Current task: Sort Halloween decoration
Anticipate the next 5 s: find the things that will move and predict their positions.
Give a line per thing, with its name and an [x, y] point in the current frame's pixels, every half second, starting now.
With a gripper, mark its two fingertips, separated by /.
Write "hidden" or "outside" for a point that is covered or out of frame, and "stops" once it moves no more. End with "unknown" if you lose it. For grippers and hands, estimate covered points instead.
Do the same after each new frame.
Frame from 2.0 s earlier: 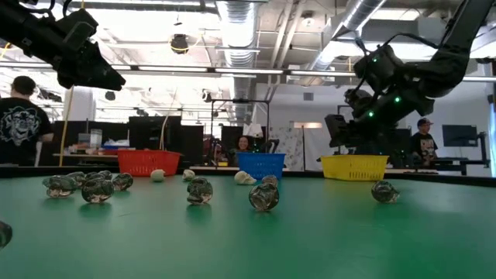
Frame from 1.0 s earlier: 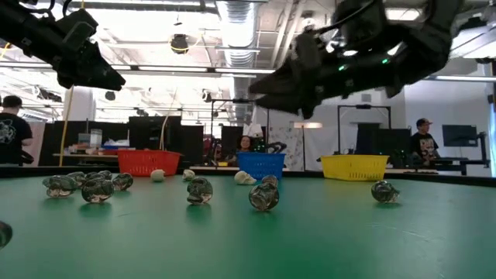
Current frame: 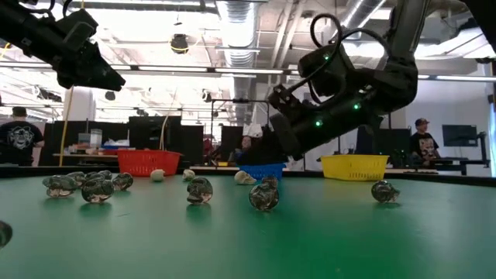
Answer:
smoky clear ornament: [269, 183] [269, 183] [269, 183] [236, 181] [220, 181] [204, 181] [194, 181] stops
robot's right gripper: [236, 162]/[245, 163] [238, 163]/[246, 164] [237, 164]/[245, 165] [227, 181]/[236, 179] [238, 192]/[243, 191] [238, 166]/[242, 165] [274, 115]/[278, 114] [333, 134]/[339, 134] [344, 153]/[350, 152] [338, 149]/[353, 148] [289, 89]/[300, 95]

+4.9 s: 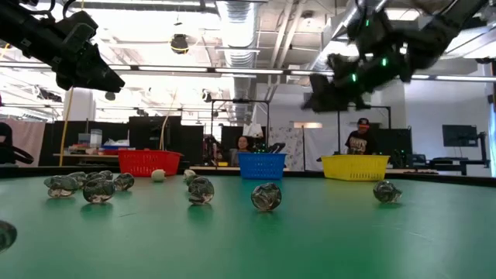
robot's right gripper: [301, 107]/[314, 110] [241, 77]/[251, 87] [195, 123]/[211, 126] [175, 155]/[193, 157] [179, 182]/[196, 181] [187, 184]/[192, 184] [188, 157]/[192, 157] [239, 77]/[242, 77] [319, 79]/[322, 78] [352, 121]/[355, 120] [351, 147]/[356, 146]

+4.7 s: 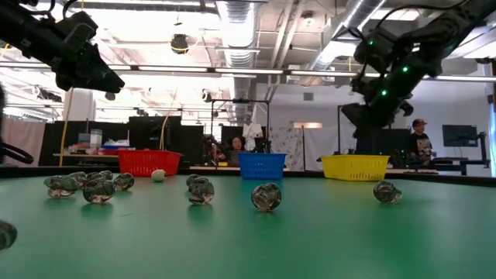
robot's left gripper: [119, 89]/[123, 84] [119, 89]/[123, 85] [119, 89]/[123, 85] [119, 89]/[123, 85] [119, 89]/[123, 85] [119, 89]/[123, 85] [119, 91]/[123, 86] [118, 99]/[122, 95] stops
robot's right gripper: [356, 134]/[360, 133] [352, 151]/[357, 150] [351, 142]/[362, 140] [326, 122]/[335, 121] [273, 75]/[278, 82] [215, 100]/[222, 106] [151, 126]/[165, 127] [145, 155]/[163, 153] [146, 172]/[164, 171] [151, 191]/[170, 189] [161, 193]/[167, 193]

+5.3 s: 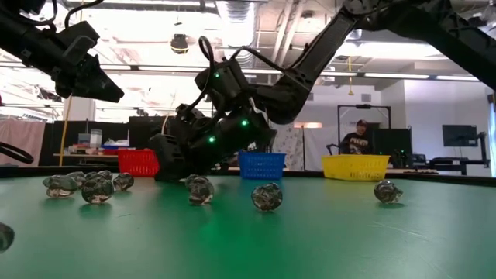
robot's left gripper: [118, 98]/[122, 94] [118, 99]/[122, 95] [118, 99]/[122, 95] [118, 98]/[122, 94] [118, 99]/[122, 95] [118, 99]/[122, 95] [117, 100]/[122, 95] [117, 100]/[122, 95] [118, 100]/[122, 94] [132, 75]/[135, 67] [135, 66]/[137, 61]
robot's right gripper: [160, 187]/[166, 187] [184, 106]/[188, 107] [286, 82]/[289, 82] [342, 123]/[347, 123] [342, 149]/[351, 147] [331, 115]/[343, 116] [358, 44]/[350, 64] [372, 71]/[375, 80] [347, 126]/[354, 134] [324, 126]/[335, 135] [315, 107]/[322, 124]

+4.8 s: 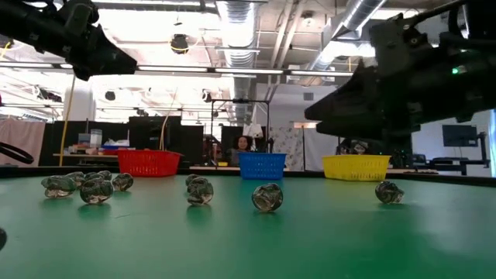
smoky clear ornament: [389, 192] [389, 192] [389, 192] [389, 192] [389, 192] [369, 192] hidden hidden hidden hidden hidden
robot's left gripper: [134, 71]/[136, 65] [138, 57]/[139, 52] [137, 57]/[139, 52] [136, 62]/[138, 58] stops
robot's right gripper: [308, 116]/[318, 130] [333, 111]/[339, 127] [367, 139]/[369, 157] [374, 218]/[379, 222] [392, 238]/[393, 237] [350, 206]/[356, 209] [303, 165]/[311, 165] [249, 145]/[257, 145] [246, 131]/[253, 131] [250, 140]/[257, 141] [249, 141]/[260, 143]

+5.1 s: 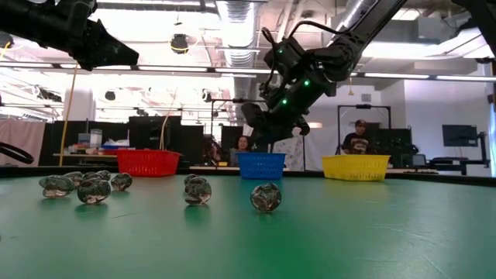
robot's right gripper: [250, 141]/[261, 143] [229, 66]/[235, 76] [220, 84]/[229, 104] [229, 211]/[250, 207] [249, 222]/[258, 219] [242, 202]/[251, 201] [227, 119]/[235, 120] [234, 118]/[240, 117] [248, 120]/[254, 120] [254, 126]/[259, 127] [258, 146]/[265, 145]

